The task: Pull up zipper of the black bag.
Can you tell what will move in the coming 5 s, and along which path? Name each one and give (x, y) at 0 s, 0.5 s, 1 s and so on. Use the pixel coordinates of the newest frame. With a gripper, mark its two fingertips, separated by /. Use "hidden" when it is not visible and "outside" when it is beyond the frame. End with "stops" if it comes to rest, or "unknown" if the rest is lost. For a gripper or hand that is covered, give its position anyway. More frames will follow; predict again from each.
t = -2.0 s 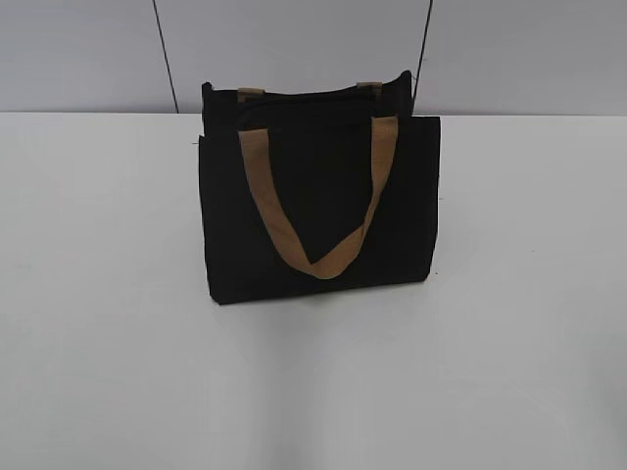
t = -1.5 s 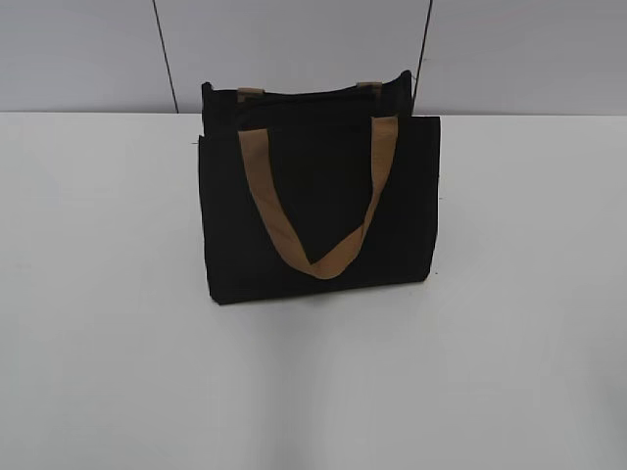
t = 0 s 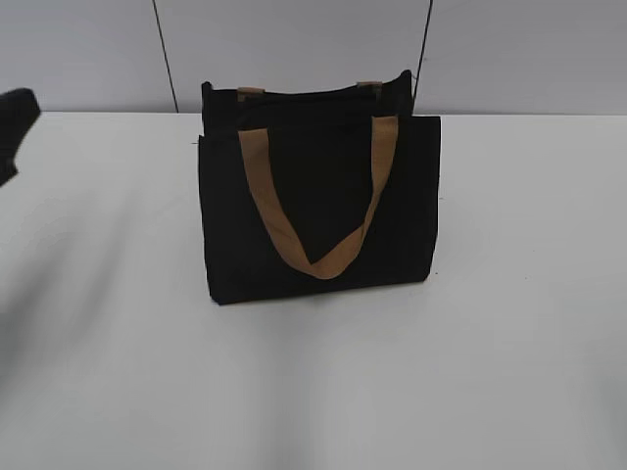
metal zipper pull with ring: hidden hidden hidden hidden hidden hidden (192, 120) (191, 99) (207, 96) stops
robot's left gripper: outside/(36, 100) (147, 186)/(179, 200) (202, 206)/(225, 224) (211, 185)/(233, 203) (226, 201)/(244, 217) (242, 208)/(243, 209) (196, 145)/(197, 146) (168, 70)/(169, 71) (165, 48)/(166, 49) stops
robot's right gripper: outside outside outside outside outside outside outside outside outside (524, 281)/(561, 244) (316, 152)/(341, 124)

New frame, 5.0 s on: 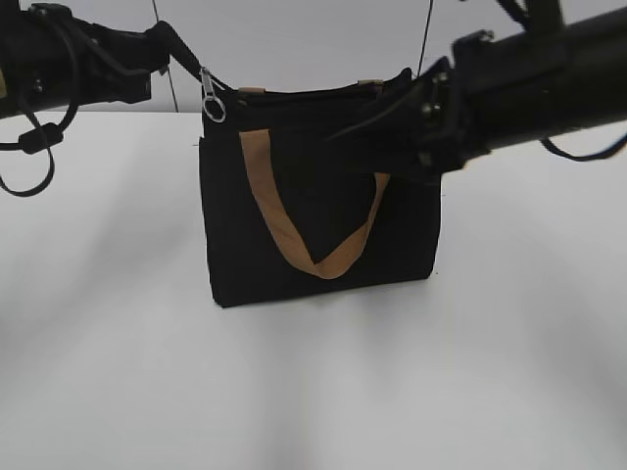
metal zipper pull with ring: (212, 96) (212, 95) (212, 94) (213, 91) (214, 89) (227, 90) (284, 88) (364, 82) (401, 88) (394, 97) (382, 105)
robot's left gripper: (167, 49)/(169, 49) (167, 49)/(169, 49) (167, 49)/(169, 49) (167, 49)/(169, 49) (160, 63)/(161, 63) (146, 87)/(147, 88) (146, 91)/(147, 92) (143, 94)/(144, 95) (142, 96)/(143, 97) (112, 103)/(149, 108) (71, 177)/(122, 177)
robot's right gripper: (316, 152)/(341, 124) (206, 124)/(229, 97) (199, 132)/(220, 112) (203, 109)/(213, 102) (220, 94)/(220, 94) (231, 88)/(231, 88) (298, 82)/(298, 82) (396, 76)/(396, 76) (418, 92)/(418, 92) (394, 97)/(424, 87) (414, 138)/(448, 137)

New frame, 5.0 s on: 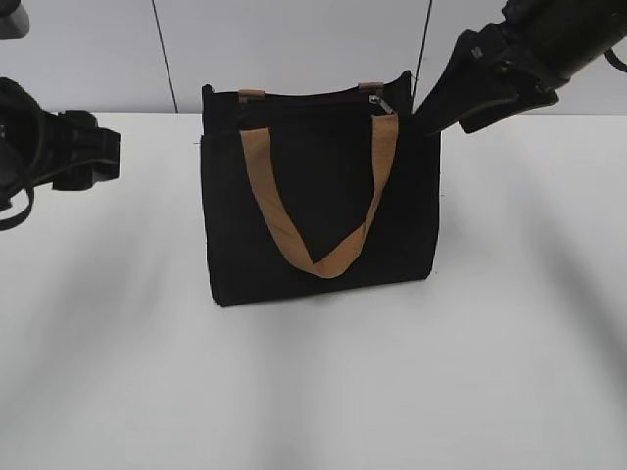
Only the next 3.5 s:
robot's left gripper: (73, 168)/(124, 168) outside outside stops
robot's right gripper: (411, 133)/(446, 132) (472, 190)/(505, 181) outside outside stops

